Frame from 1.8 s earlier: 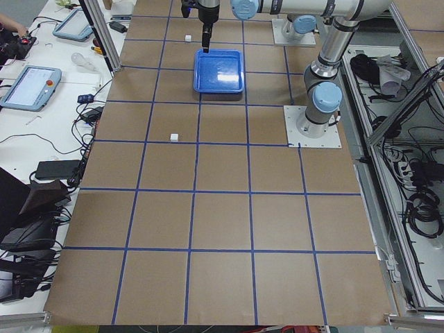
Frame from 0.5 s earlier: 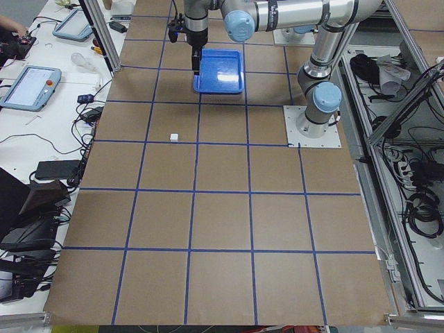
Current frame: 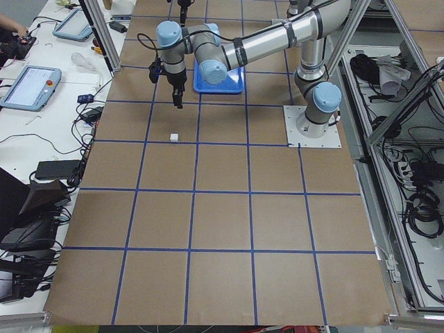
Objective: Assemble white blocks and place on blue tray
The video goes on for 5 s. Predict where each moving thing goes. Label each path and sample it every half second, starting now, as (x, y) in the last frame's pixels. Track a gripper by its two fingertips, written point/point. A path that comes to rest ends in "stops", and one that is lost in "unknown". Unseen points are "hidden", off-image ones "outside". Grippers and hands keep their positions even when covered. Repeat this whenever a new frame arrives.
small white block: (174, 137) (174, 137) (174, 137) (174, 136) (176, 129) (181, 117) (195, 95) (209, 73) (218, 72) hidden hidden
small white block: hidden hidden hidden (188, 38) (188, 38) (188, 38) (188, 38) (188, 38) (188, 35) (196, 34) (209, 36)
right gripper: (180, 108)/(178, 101) (178, 121)/(175, 114) (176, 134)/(173, 126) (175, 141)/(172, 134) (176, 133)/(173, 127) (182, 120)/(179, 116) (195, 98)/(194, 94) (209, 76)/(209, 72) (218, 74)/(218, 70) stops
left gripper: (182, 22)/(183, 26) (179, 22)/(185, 26) (177, 22)/(188, 26) (176, 23)/(191, 27) (181, 28)/(196, 30) (184, 33)/(199, 33) (185, 36)/(196, 36) (185, 39)/(193, 39) (186, 36)/(192, 36) (194, 35)/(200, 35) (207, 36)/(212, 39)

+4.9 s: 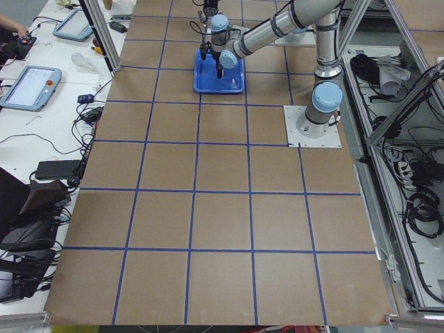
left gripper: (206, 35)/(212, 37) (211, 42)/(215, 45) (215, 49)/(218, 52) (220, 55)/(221, 60) (219, 59)/(220, 63) (220, 62)/(220, 66) (220, 64)/(220, 68) (221, 66)/(221, 70) (220, 65)/(221, 70) (220, 62)/(221, 69) (209, 43)/(215, 49)

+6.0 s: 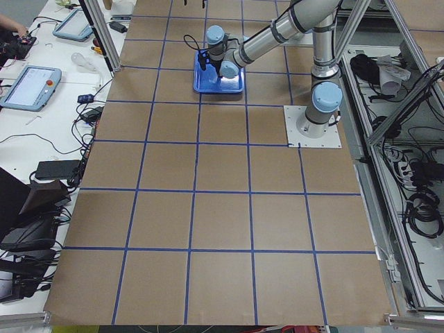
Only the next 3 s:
right gripper: (221, 78)/(220, 69) (216, 75)/(216, 67) (210, 74)/(210, 67) (198, 77)/(200, 70) (195, 72)/(197, 65) (196, 62)/(197, 55) (196, 53)/(198, 46)

